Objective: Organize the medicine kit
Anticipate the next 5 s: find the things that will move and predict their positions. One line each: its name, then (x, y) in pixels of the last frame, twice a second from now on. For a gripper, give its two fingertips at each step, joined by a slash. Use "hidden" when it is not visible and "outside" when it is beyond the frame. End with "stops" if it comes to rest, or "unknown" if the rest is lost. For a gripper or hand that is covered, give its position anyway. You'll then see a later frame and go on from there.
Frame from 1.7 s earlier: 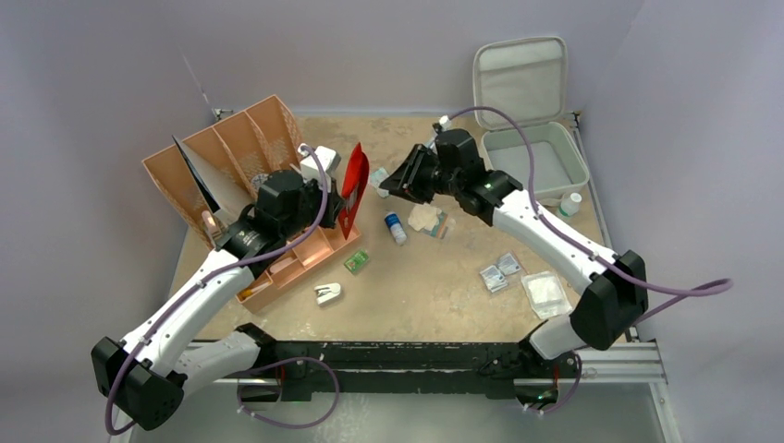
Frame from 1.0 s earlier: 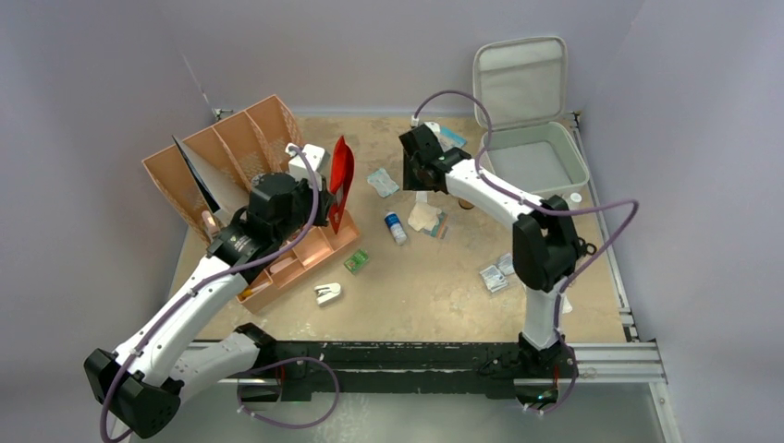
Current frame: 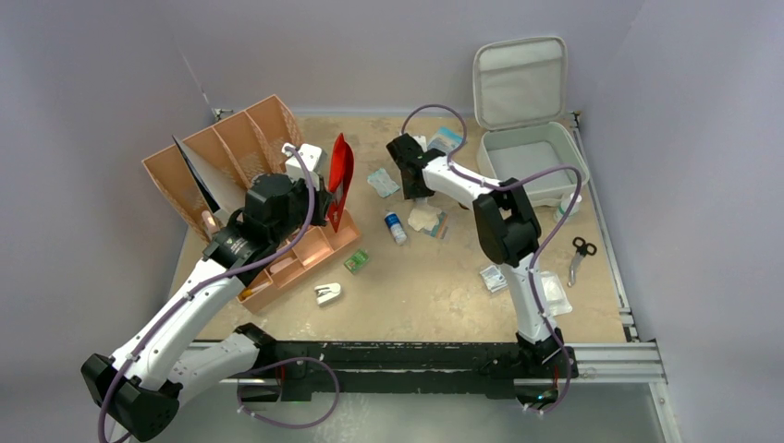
red first aid pouch: (339, 181) (339, 181) (340, 181) (341, 181) (341, 181) (341, 182) (344, 184) (346, 186) (351, 184) (355, 186) (347, 185)
small white sachet: (421, 198) (425, 197) (425, 195) (425, 196) (424, 194) (418, 182) (405, 158) (370, 176) hidden hidden hidden
robot's right gripper: (416, 195)/(426, 194) (422, 193)/(422, 193) (420, 169)/(426, 169) (418, 191)/(430, 188) (421, 185)/(423, 185) (420, 178)/(420, 178) (408, 155)/(408, 155) (376, 175)/(376, 175) (354, 178)/(354, 178) (354, 173)/(359, 176) (369, 171)/(378, 174)

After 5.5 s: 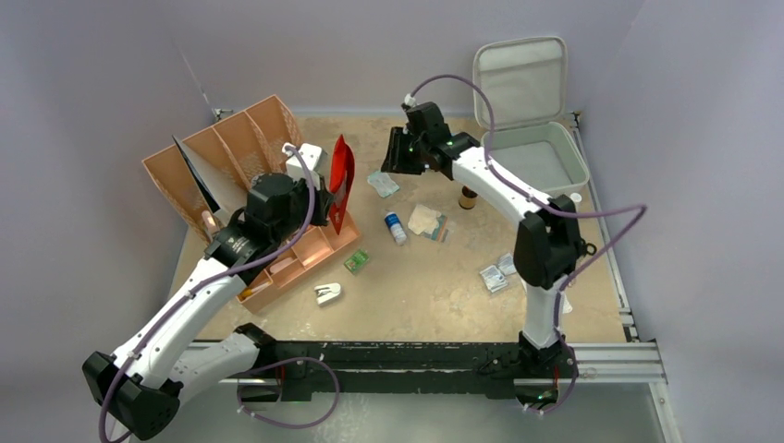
red first aid pouch: (341, 182) (339, 181) (340, 181) (342, 182) (342, 182) (345, 186) (358, 185) (370, 182) (375, 184) (377, 188) (381, 193)
pale blue bandage packet: (382, 182) (382, 182) (382, 182) (383, 180) (387, 184) (402, 174) (400, 168) (387, 167) (382, 169) (383, 174) (383, 186)
robot's left gripper: (333, 194)/(334, 195) (332, 194)/(334, 194) (333, 194)/(334, 194) (334, 195)/(335, 195) (335, 195)/(336, 195) (337, 196)/(338, 197) (352, 192)/(353, 192) (363, 189)/(364, 189) (370, 190)/(371, 191) (375, 194)/(376, 195) (378, 197)/(379, 197)
robot's right gripper: (383, 169)/(394, 170) (383, 183)/(395, 182) (385, 183)/(397, 179) (389, 183)/(397, 180) (393, 184)/(393, 184) (407, 168)/(407, 168) (407, 183)/(407, 183) (394, 171)/(394, 171) (387, 176)/(387, 176) (383, 180)/(383, 180) (383, 187)/(383, 187)

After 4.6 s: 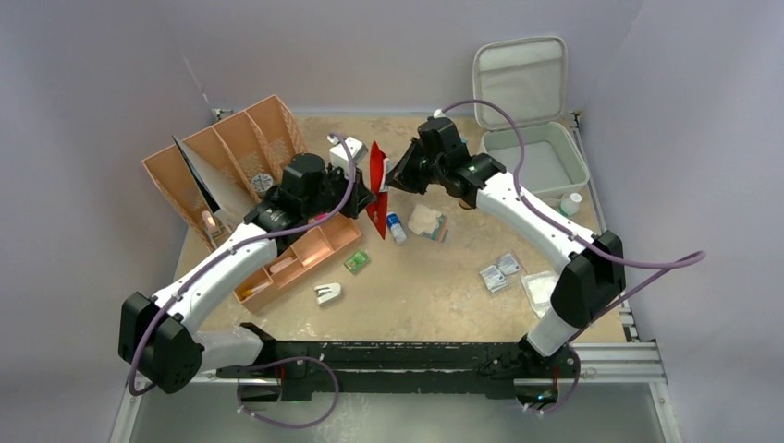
red first aid pouch: (377, 188) (381, 195) (384, 201) (386, 198) (389, 198) (391, 198) (393, 198) (396, 201) (404, 196) (387, 195) (385, 188)
robot's left gripper: (375, 195)/(376, 196) (379, 198)/(380, 199) (376, 200)/(377, 201) (380, 197)/(381, 198) (385, 192)/(386, 193) (386, 192)/(387, 192) (387, 190)/(388, 190) (392, 190)/(393, 190) (391, 193)/(392, 193) (379, 184)/(380, 184) (378, 184)/(379, 183)
robot's right gripper: (384, 180)/(384, 180) (382, 190)/(382, 190) (382, 192)/(389, 196) (392, 209)/(402, 207) (384, 218)/(394, 209) (383, 217)/(392, 206) (389, 212)/(391, 209) (382, 214)/(382, 214) (381, 219)/(381, 218) (381, 219)/(393, 205) (379, 211)/(386, 202)

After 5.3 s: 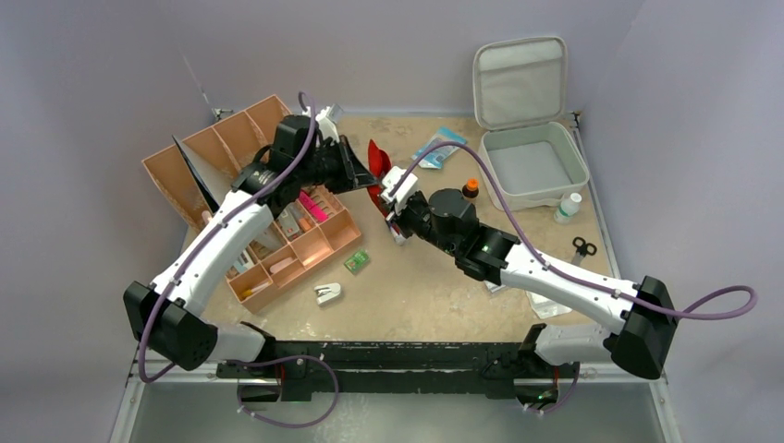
red first aid pouch: (383, 184) (383, 184) (391, 188) (402, 184) (399, 193) (376, 219) (377, 216) (382, 209) (384, 203) stops
robot's left gripper: (377, 181)/(377, 180) (379, 183)/(379, 183) (383, 184)/(383, 184) (390, 186)/(391, 187) (391, 188)/(392, 189) (391, 184)/(397, 187) (362, 164)/(376, 171) (362, 193)/(375, 199) (369, 192)/(381, 197) (376, 195)/(385, 199) (379, 188)/(380, 188)
robot's right gripper: (382, 202)/(382, 202) (384, 197)/(388, 192) (381, 200)/(381, 200) (387, 201)/(387, 201) (381, 206)/(381, 206) (379, 205)/(379, 205) (381, 197)/(381, 197) (384, 190)/(384, 190) (387, 185)/(387, 185) stops

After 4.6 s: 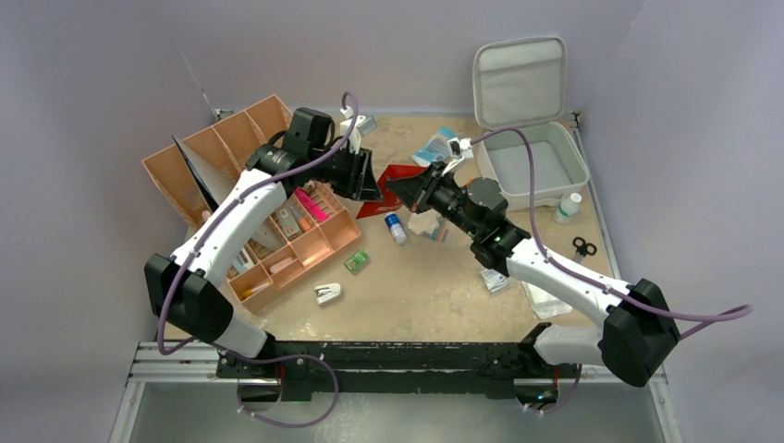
red first aid pouch: (390, 191) (382, 202) (382, 218) (384, 218) (386, 210) (392, 182) (393, 167) (399, 167) (403, 167) (393, 164) (393, 172)
robot's left gripper: (376, 194)/(383, 197) (380, 187)/(381, 188) (384, 190)/(385, 190) (384, 188)/(384, 188) (384, 195)/(385, 196) (379, 165)/(380, 166) (377, 155)/(378, 156) (377, 154)/(377, 155) (382, 155)/(382, 155) (381, 155)/(381, 156) (380, 161)/(381, 162)
robot's right gripper: (388, 181)/(388, 181) (391, 182)/(391, 182) (399, 184)/(399, 184) (396, 195)/(396, 195) (403, 195)/(406, 194) (409, 167)/(415, 162) (399, 159)/(403, 154) (384, 144)/(386, 143) (382, 135)/(384, 136) (398, 153)/(406, 150) (394, 158)/(402, 154)

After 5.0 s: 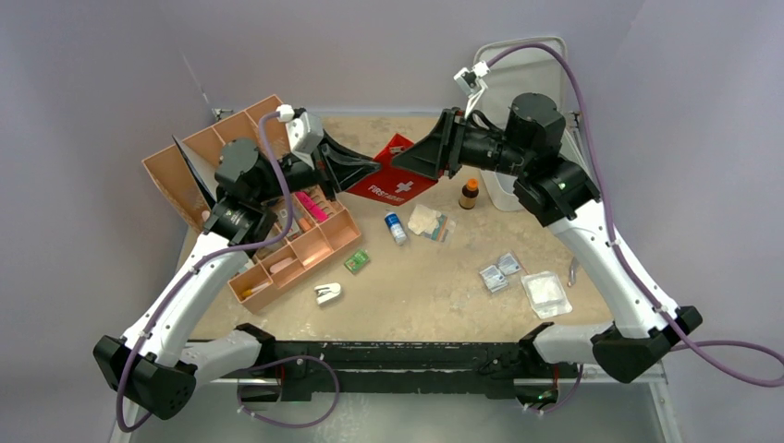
red first aid pouch: (393, 173) (393, 177) (392, 181) (394, 185) (397, 189) (398, 189) (397, 189) (397, 189) (395, 196) (385, 207) (390, 212)
robot's left gripper: (380, 161)/(381, 162) (381, 166)/(382, 167) (382, 172)/(382, 174) (381, 173)/(382, 175) (382, 175)/(382, 177) (382, 175)/(382, 177) (382, 175)/(382, 177) (382, 175)/(382, 176) (382, 173)/(382, 174) (376, 170)/(381, 179) (378, 164)/(387, 169)
robot's right gripper: (393, 158)/(401, 154) (390, 163)/(398, 158) (393, 173)/(401, 168) (404, 173)/(414, 165) (403, 167)/(412, 157) (396, 169)/(402, 162) (393, 169)/(397, 164) (393, 167)/(393, 167) (389, 172)/(389, 172) (393, 182)/(393, 182) (392, 188)/(392, 188)

